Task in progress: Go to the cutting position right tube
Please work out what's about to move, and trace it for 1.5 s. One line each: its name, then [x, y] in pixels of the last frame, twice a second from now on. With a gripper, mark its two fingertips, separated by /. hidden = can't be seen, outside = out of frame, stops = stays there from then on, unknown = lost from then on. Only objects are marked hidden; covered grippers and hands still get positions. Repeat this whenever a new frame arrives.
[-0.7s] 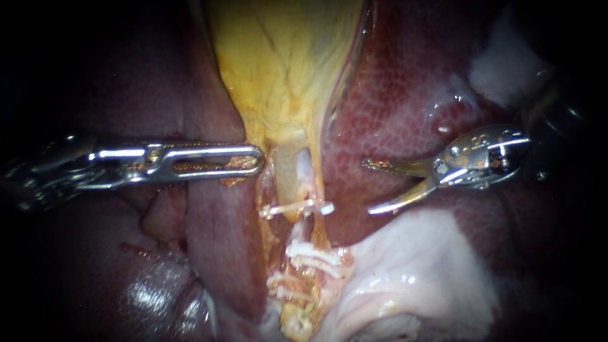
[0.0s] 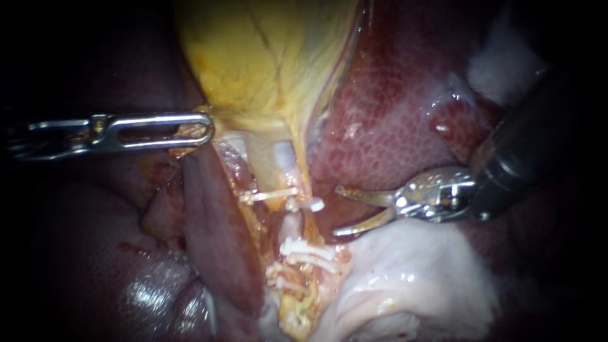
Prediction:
right gripper: [335, 190]/[333, 234] [306, 197]/[296, 237] [287, 211]/[274, 251] [276, 220]/[260, 258]

